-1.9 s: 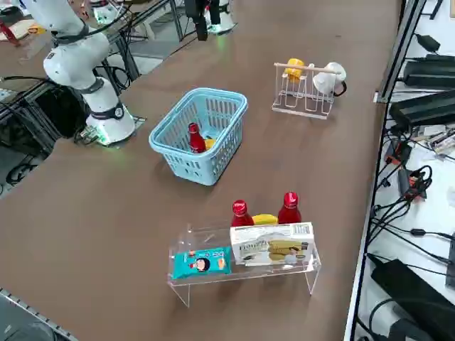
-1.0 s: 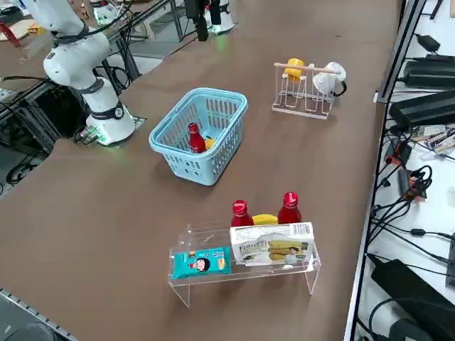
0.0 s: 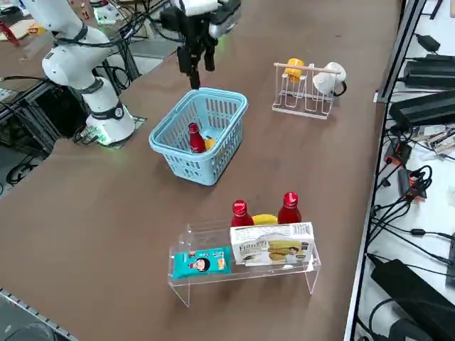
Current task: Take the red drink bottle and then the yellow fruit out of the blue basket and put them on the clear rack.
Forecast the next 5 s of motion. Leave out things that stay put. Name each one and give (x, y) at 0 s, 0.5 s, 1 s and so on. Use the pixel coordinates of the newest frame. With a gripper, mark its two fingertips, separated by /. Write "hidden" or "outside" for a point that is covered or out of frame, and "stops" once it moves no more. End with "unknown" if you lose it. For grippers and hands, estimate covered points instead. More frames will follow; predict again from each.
red Coca-Cola bottle: (198, 145) (198, 145) (198, 145) (198, 145) (198, 145) (198, 145) (198, 145) (198, 145) (197, 141) (196, 135) (197, 127)
gripper: (196, 89)/(211, 71) (190, 121)/(203, 103) (185, 132)/(198, 114) (186, 138)/(197, 121) (190, 140)/(200, 125) (190, 141)/(199, 127) (192, 141)/(199, 130) (193, 139)/(199, 130) (194, 138)/(199, 131) (192, 122)/(198, 114) (191, 87)/(197, 81)

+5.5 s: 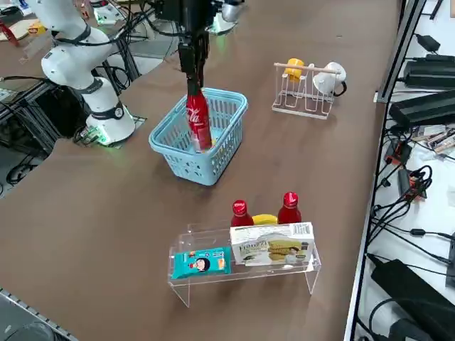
red Coca-Cola bottle: (198, 119) (198, 147) (198, 175) (198, 196) (196, 210) (191, 217) (191, 219) (192, 220) (192, 223) (193, 228) (193, 229)
gripper: (193, 94)/(198, 89) (192, 123)/(192, 116) (197, 153)/(194, 145) (198, 181)/(194, 172) (192, 199)/(188, 188) (187, 206)/(184, 195) (187, 208)/(185, 196) (188, 208)/(186, 197) (187, 212)/(185, 200) (188, 216)/(186, 202) (192, 213)/(187, 184)

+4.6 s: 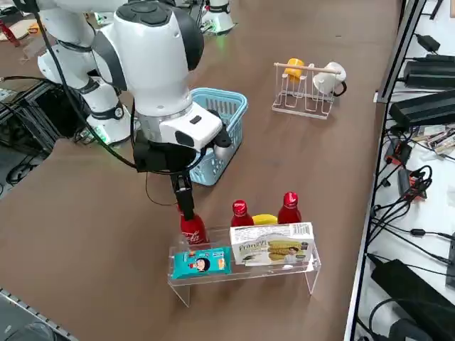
gripper: (189, 217)/(185, 200) (192, 207)/(187, 177) (190, 152)/(196, 122) (204, 105)/(215, 81) (208, 100)/(222, 80) (199, 112)/(213, 95) (198, 125)/(212, 108) (204, 134)/(217, 118) (207, 144)/(220, 128) (210, 147)/(222, 131) (212, 150)/(223, 134)

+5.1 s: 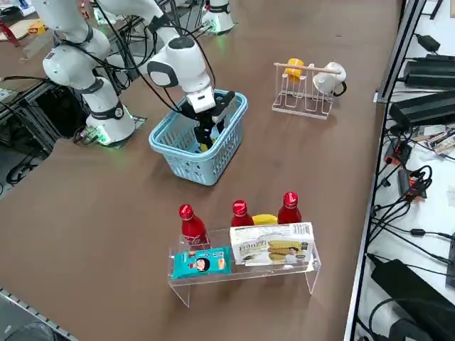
yellow mango: (210, 146) (210, 146) (210, 146) (210, 146) (209, 141) (209, 122) (208, 103) (214, 124) (219, 144) (224, 168) (223, 201)
gripper: (211, 150)/(223, 135) (210, 152)/(222, 136) (211, 156)/(223, 140) (210, 158)/(221, 143) (211, 157)/(221, 143) (209, 143)/(220, 129) (205, 115)/(217, 101) (207, 105)/(218, 94) (228, 139)/(231, 126) (233, 180)/(229, 164) (233, 209)/(226, 195)

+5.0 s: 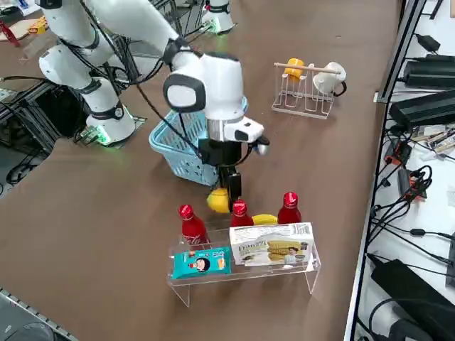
yellow mango: (223, 201) (223, 214) (222, 221) (222, 226) stops
gripper: (233, 209)/(226, 195) (234, 223)/(225, 209) (231, 228)/(222, 214) (230, 229)/(220, 213) (228, 229)/(218, 212) (231, 208)/(223, 189) (232, 159)/(232, 137) (228, 121)/(235, 99) (231, 70)/(244, 53) (218, 47)/(235, 32) (201, 41)/(218, 25)

